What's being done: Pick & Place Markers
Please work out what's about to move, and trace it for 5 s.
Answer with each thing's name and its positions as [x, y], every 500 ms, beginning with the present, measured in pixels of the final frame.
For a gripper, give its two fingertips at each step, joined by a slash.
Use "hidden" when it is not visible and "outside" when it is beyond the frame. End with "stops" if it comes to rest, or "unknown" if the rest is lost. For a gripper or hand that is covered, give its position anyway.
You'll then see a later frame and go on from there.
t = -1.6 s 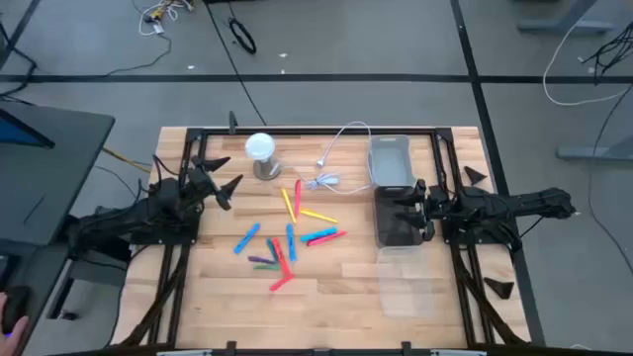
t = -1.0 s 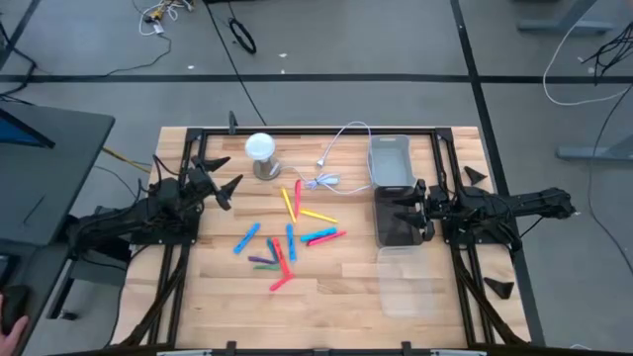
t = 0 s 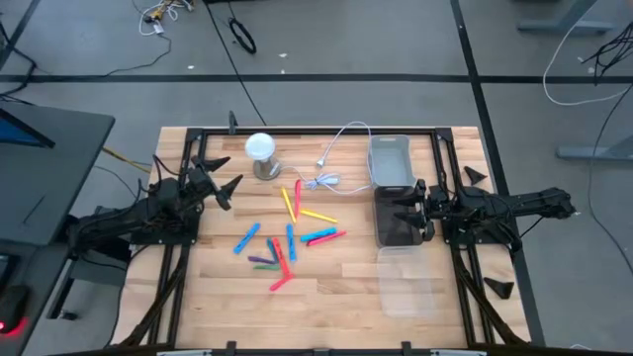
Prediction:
robot's left gripper: [231, 159]/[243, 176] [231, 159]/[243, 176] [231, 159]/[243, 176] [231, 159]/[243, 176] [228, 157]/[240, 172] [233, 162]/[245, 174] [231, 182]/[246, 192] [222, 208]/[241, 218] [216, 223]/[237, 235] [209, 222]/[231, 233] [215, 221]/[237, 233]

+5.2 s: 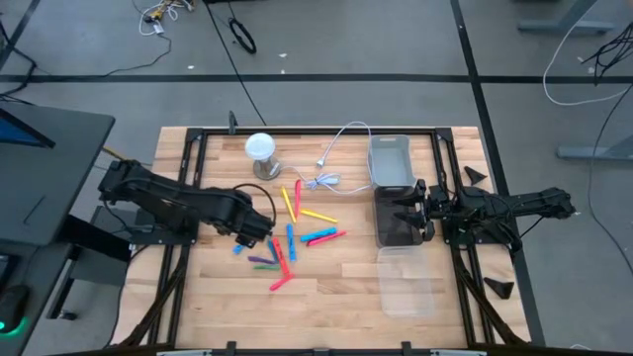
blue marker: [246, 238] [246, 238] [246, 238] [246, 238] [246, 238] [248, 239] [249, 239] [255, 234] [271, 223] [294, 219] [303, 219]
robot's left gripper: [217, 221]/[238, 233] [223, 231]/[242, 242] [229, 236]/[247, 246] [232, 238]/[248, 248] [235, 240]/[246, 247] [241, 243]/[248, 247] [243, 245]/[247, 247] [248, 240]/[251, 242] [266, 226]/[269, 229] [293, 219]/[295, 223] [316, 225]/[317, 230]

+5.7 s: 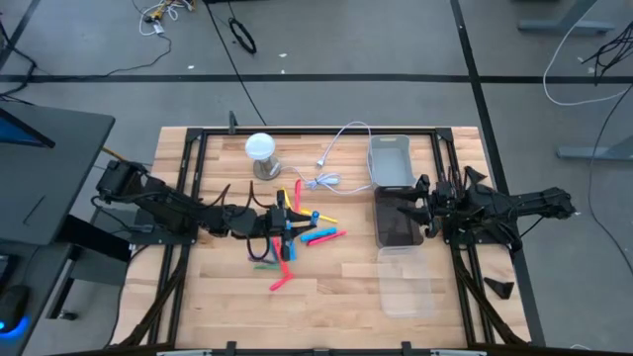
blue marker: [315, 219] [325, 204] [334, 190] [336, 183] [332, 185] [333, 185] [333, 185] [333, 185] [337, 181] [357, 168] [383, 151]
robot's left gripper: [316, 220]/[316, 225] [323, 209]/[324, 214] [337, 195]/[337, 200] [340, 185]/[340, 190] [340, 190]/[340, 195] [340, 187]/[340, 192] [340, 188]/[340, 193] [340, 188]/[340, 193] [339, 185]/[340, 196] [330, 186]/[331, 204] [328, 188]/[329, 206]
robot's right gripper: [397, 208]/[395, 195] [389, 202]/[387, 184] [359, 199]/[359, 178] [335, 203]/[334, 180] [333, 194]/[335, 171] [333, 195]/[334, 176] [326, 195]/[326, 181] [327, 192]/[328, 180] [328, 186]/[329, 183] [352, 166]/[353, 164] [386, 154]/[388, 152]

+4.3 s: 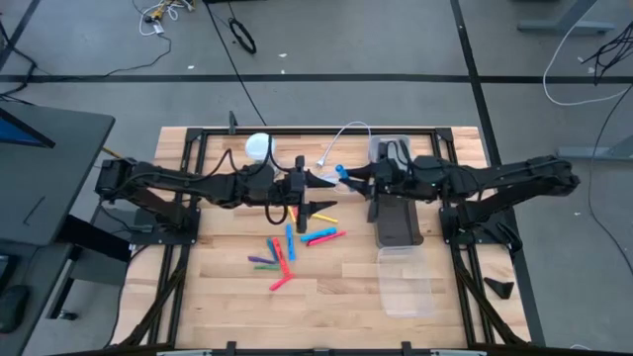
blue marker: [345, 176] [374, 156] [396, 143] [419, 129] [434, 118] [421, 116] [407, 114] [397, 116] [398, 133] [398, 151] [399, 158]
robot's right gripper: [340, 177]/[341, 174] [371, 157]/[373, 154] [403, 152]/[405, 151] [415, 136]/[418, 136] [434, 115]/[438, 115] [433, 102]/[436, 102] [404, 105]/[407, 104] [391, 116]/[392, 115] [389, 135]/[391, 133] [392, 148]/[394, 148] [395, 156]/[397, 156]

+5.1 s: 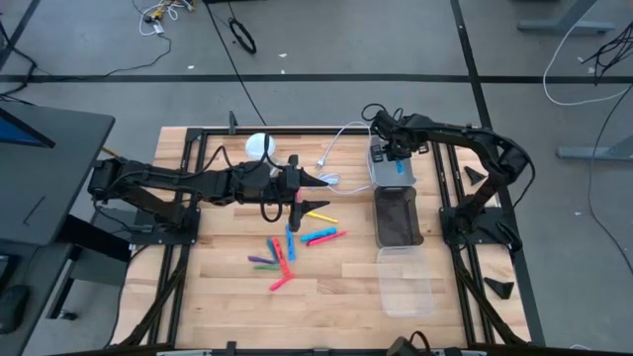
robot's left gripper: [328, 185]/[329, 203] [328, 185]/[329, 203] [328, 185]/[329, 203] [327, 186]/[329, 203] [326, 188]/[328, 205] [326, 193]/[327, 210] [317, 209]/[318, 226] [293, 224]/[297, 239] [280, 226]/[290, 235] [274, 236]/[288, 237] [283, 246]/[297, 245]
robot's right gripper: [394, 157]/[397, 156] [387, 156]/[399, 154] [383, 154]/[398, 152] [373, 145]/[387, 140] [358, 150]/[369, 139] [346, 187]/[351, 172] [346, 220]/[346, 202] [348, 230]/[346, 211] stops

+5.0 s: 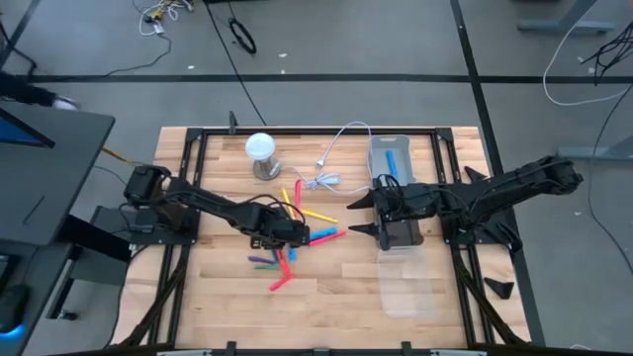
blue marker: [291, 242] [291, 242] [291, 242] [287, 242] [287, 235] [294, 226] [302, 224] [305, 221] [305, 213] [304, 205] [304, 199]
robot's left gripper: [283, 246]/[297, 245] [283, 249]/[297, 248] [283, 250]/[293, 249] [284, 250]/[288, 250] [285, 239]/[289, 240] [288, 230]/[291, 233] [298, 226]/[300, 230] [300, 220]/[301, 225] [301, 214]/[302, 219] [307, 203]/[307, 208] [307, 202]/[307, 207]
robot's right gripper: [348, 228]/[347, 209] [348, 228]/[347, 210] [349, 229]/[347, 210] [350, 230]/[349, 212] [350, 232]/[349, 213] [348, 227]/[348, 208] [347, 225]/[346, 206] [345, 220]/[345, 201] [345, 216]/[344, 196] [321, 211]/[321, 191] [306, 212]/[306, 192]

